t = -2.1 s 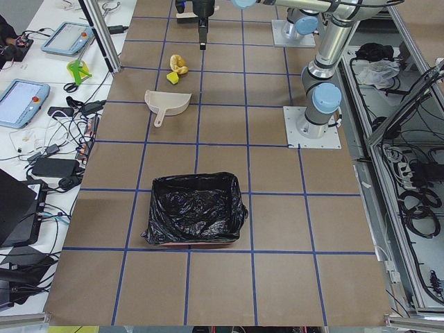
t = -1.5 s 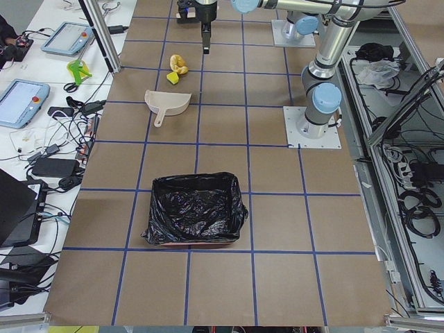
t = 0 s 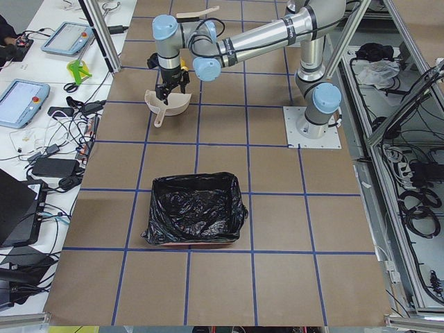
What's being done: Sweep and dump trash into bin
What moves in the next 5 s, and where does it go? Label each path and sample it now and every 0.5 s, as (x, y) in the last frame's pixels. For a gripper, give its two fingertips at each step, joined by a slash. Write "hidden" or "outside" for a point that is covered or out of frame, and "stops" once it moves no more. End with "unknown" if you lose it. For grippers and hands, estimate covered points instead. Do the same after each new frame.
hand brush with black bristles: (193, 16) (193, 16) (193, 16) (193, 16) (193, 16) (191, 14) (189, 13) (190, 24) (191, 35) (192, 45) (194, 53)
robot's left gripper: (160, 109)/(177, 100) (154, 115)/(173, 110) (151, 117)/(170, 115) (152, 118)/(170, 117) (154, 120)/(167, 119) (158, 119)/(165, 119) stops
robot's right gripper: outside (208, 5)/outside (209, 10)/(205, 3) (212, 15)/(208, 8) (213, 18)/(209, 12) (212, 17)/(211, 16) (209, 14)/(208, 12) (204, 23)/(204, 21) (207, 38)/(207, 36) (212, 50)/(213, 47) (213, 57)/(214, 55)

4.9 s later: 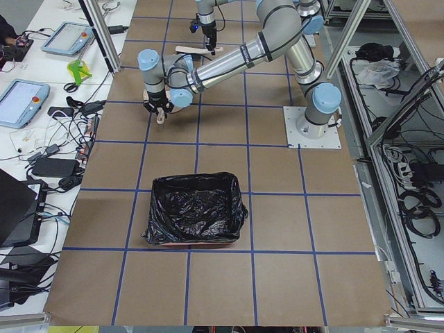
robot's right gripper: (214, 56)/(215, 54) (209, 62)/(210, 60) (206, 70)/(207, 67) (201, 79)/(202, 76) (201, 88)/(203, 86) (200, 95)/(202, 92) (200, 92)/(202, 90) (202, 84)/(204, 81) (199, 74)/(200, 71) (191, 71)/(192, 67) (181, 73)/(182, 70)

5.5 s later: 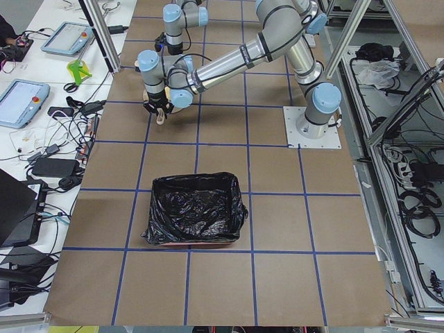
beige dustpan: (165, 99) (165, 99) (165, 99) (165, 99) (164, 101) (162, 104) (162, 115) (162, 132) (164, 151) (188, 192) (199, 207)
hand brush with black bristles: (158, 69) hidden hidden hidden hidden (169, 44) (172, 36) (178, 21) (185, 7) (186, 11) (187, 13)
yellow and green sponge: (169, 93) (169, 94) (170, 94) (170, 95) (169, 98) (169, 101) (171, 112) (175, 131) (180, 151) (206, 191) (208, 198)
yellow potato-shaped lump: hidden hidden hidden hidden hidden hidden hidden hidden (146, 150) (169, 190) hidden
curved croissant piece: hidden hidden hidden hidden hidden hidden hidden hidden (180, 143) (206, 184) hidden
robot's left gripper: (159, 118)/(166, 118) (159, 118)/(166, 118) (159, 118)/(166, 118) (159, 118)/(166, 118) (159, 118)/(166, 118) (159, 121)/(165, 121) (158, 128)/(165, 127) (157, 145)/(165, 144) (165, 183)/(174, 181) (188, 227)/(198, 225) (198, 245)/(209, 244)
robot's right gripper: (177, 76)/(178, 73) (178, 81)/(179, 78) (186, 91)/(187, 88) (192, 98)/(193, 95) (192, 86)/(193, 82) (190, 60)/(191, 57) (195, 31)/(196, 28) (202, 13)/(202, 10) (204, 12)/(204, 10) (205, 16)/(205, 14) (205, 18)/(205, 15)

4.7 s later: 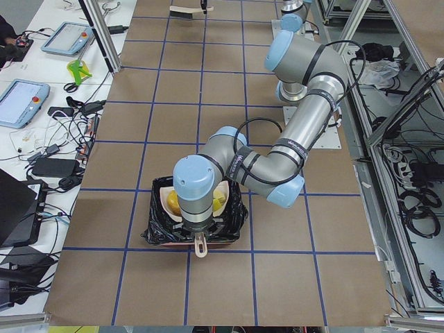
beige dustpan: (195, 205) (201, 208) (206, 208) (192, 185) (179, 162) (166, 140) (166, 126) (166, 113) (165, 100) (167, 101) (169, 103)
yellow and green sponge: (214, 204) (205, 196) (197, 189) (197, 198) (196, 206) (196, 214) stops
curved croissant piece: (214, 196) hidden hidden hidden hidden (200, 198) stops
robot's left gripper: (193, 237)/(204, 235) (193, 243)/(205, 242) (179, 230)/(191, 229) (177, 227)/(189, 226) (161, 203)/(172, 204) (137, 147)/(146, 149) (145, 119)/(152, 120) (154, 118)/(161, 119) (155, 116)/(162, 117) (158, 118)/(165, 119) (151, 113)/(164, 114)
robot's right gripper: (205, 16)/(205, 14) (205, 18)/(205, 16) (206, 19)/(206, 17) (205, 20)/(206, 16) (204, 14)/(205, 6) outside outside outside outside stops

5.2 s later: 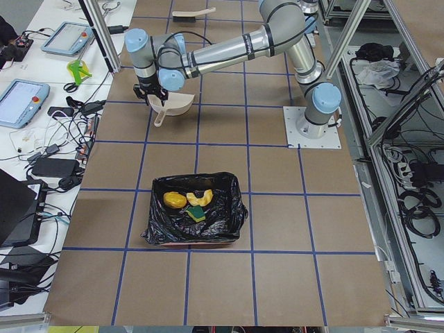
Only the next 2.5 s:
robot's left gripper: (149, 103)/(163, 103) (158, 64)/(174, 61) (179, 49)/(193, 40) (193, 49)/(200, 37) (202, 52)/(208, 39) (203, 52)/(208, 39)

